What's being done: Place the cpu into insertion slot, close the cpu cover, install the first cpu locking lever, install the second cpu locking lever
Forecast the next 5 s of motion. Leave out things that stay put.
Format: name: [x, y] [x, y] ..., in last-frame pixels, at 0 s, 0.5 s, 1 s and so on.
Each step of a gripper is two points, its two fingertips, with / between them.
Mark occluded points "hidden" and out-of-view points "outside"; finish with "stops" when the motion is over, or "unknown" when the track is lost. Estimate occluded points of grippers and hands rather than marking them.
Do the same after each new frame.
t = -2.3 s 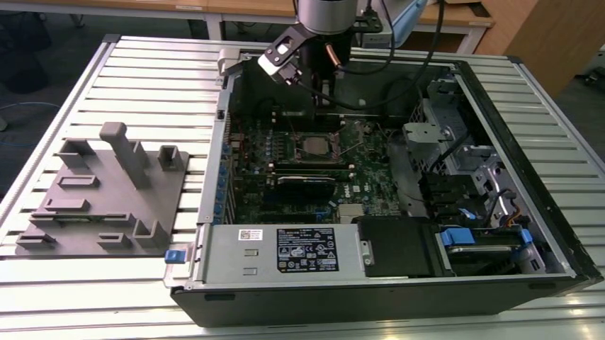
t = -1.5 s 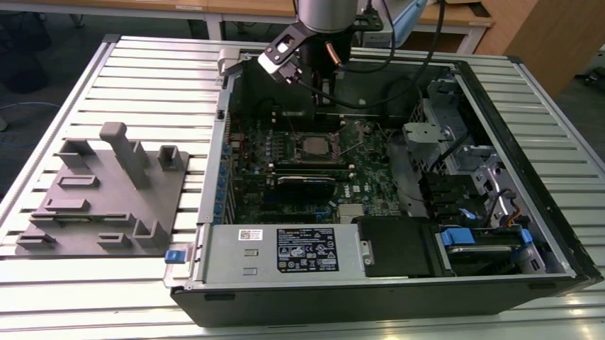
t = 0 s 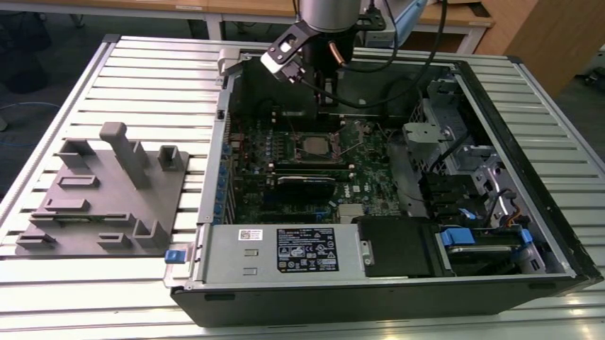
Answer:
gripper: [322, 127]/[322, 127] [323, 127]/[323, 127] [323, 127]/[323, 127] [323, 127]/[323, 127] [325, 127]/[325, 127] [328, 127]/[328, 127] [332, 127]/[332, 127] [338, 127]/[338, 127] [343, 127]/[343, 127] stops

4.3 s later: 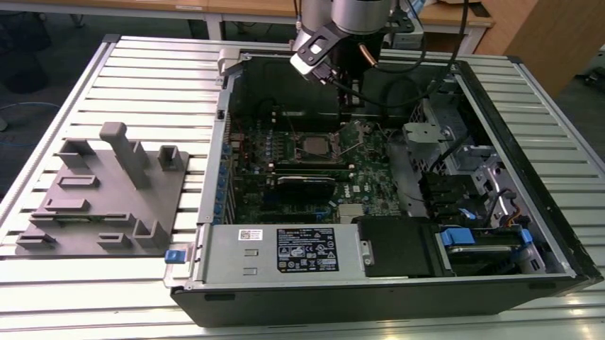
gripper: [343, 127]/[343, 127] [343, 127]/[343, 127] [343, 127]/[343, 127] [345, 127]/[345, 127] [350, 127]/[350, 127] [355, 127]/[355, 127] [360, 127]/[360, 127] [368, 128]/[368, 127] stops

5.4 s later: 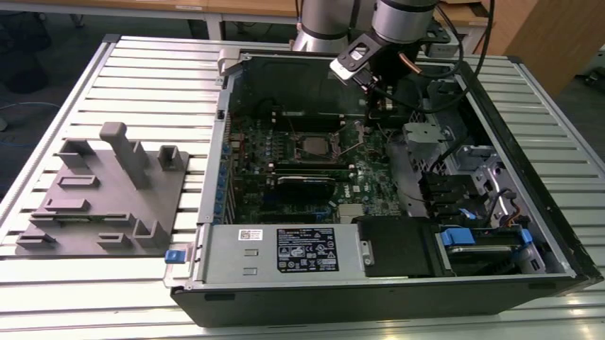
metal cpu socket cover: [351, 138] [351, 138] [351, 138] [351, 138] [350, 138] [350, 137] [349, 136] [343, 134] [340, 133] stops
gripper: [368, 131]/[368, 131] [370, 131]/[370, 131] [370, 133]/[370, 133] [369, 135]/[369, 135] [369, 137]/[368, 137] [368, 137]/[368, 137] [364, 137]/[364, 137] [359, 137]/[359, 137] [358, 137]/[358, 137] [354, 137]/[354, 137] [347, 137]/[347, 137]

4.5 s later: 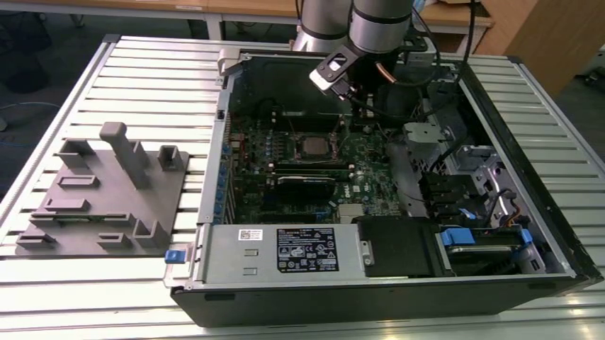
metal cpu socket cover: [339, 133] [336, 133] [331, 133] [323, 140] [317, 145] stops
gripper: [354, 137]/[354, 137] [347, 137]/[347, 137] [341, 137]/[341, 137] [338, 137]/[338, 137] [336, 137]/[336, 137] [332, 138]/[332, 137] [330, 138]/[330, 138] [327, 139]/[327, 139] stops

